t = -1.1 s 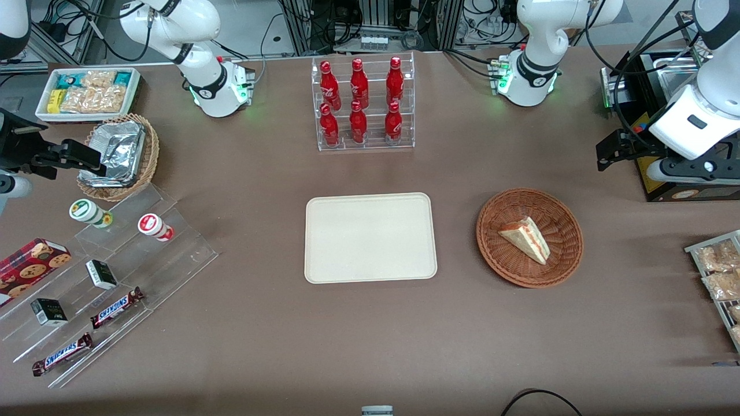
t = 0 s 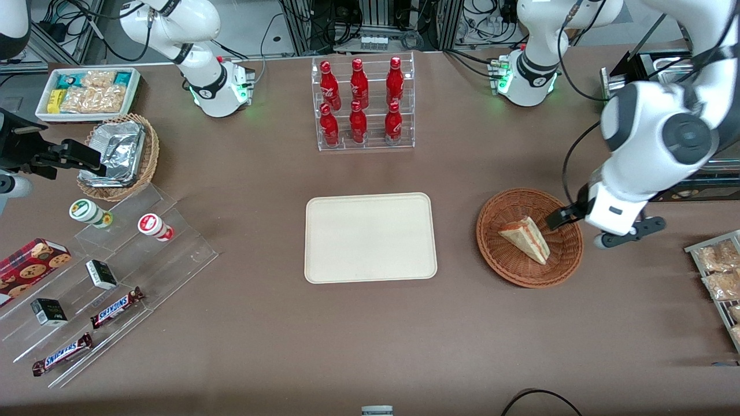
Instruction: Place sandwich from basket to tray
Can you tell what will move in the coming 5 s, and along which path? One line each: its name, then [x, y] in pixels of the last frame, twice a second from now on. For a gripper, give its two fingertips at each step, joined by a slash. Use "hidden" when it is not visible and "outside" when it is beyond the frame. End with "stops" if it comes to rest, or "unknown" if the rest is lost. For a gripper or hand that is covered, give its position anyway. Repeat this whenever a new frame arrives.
triangular sandwich: [526, 239] [526, 239] [526, 239] [526, 239] [504, 242] [471, 242] [430, 239] [389, 235] [368, 233] stops
gripper: [552, 226]/[587, 214] [524, 237]/[546, 216] [516, 239]/[537, 219] [520, 237]/[529, 228] [519, 231]/[524, 227] [444, 227]/[450, 224] [377, 220]/[384, 219] [365, 224]/[370, 223] [366, 222]/[371, 222] [359, 222]/[373, 222] [348, 227]/[380, 225]

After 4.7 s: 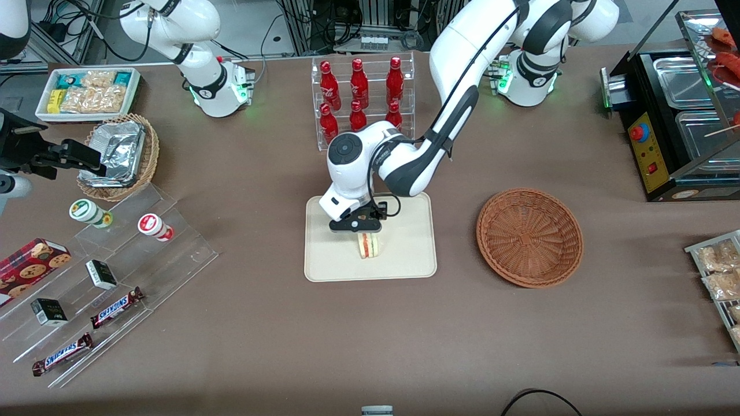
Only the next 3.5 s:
gripper: [351, 223]/[376, 223] [363, 234]/[398, 227] [456, 242]/[493, 224] [559, 215]/[601, 201] [619, 178]/[666, 174] [618, 173]/[666, 171] [611, 180]/[659, 181] [615, 186]/[663, 187]

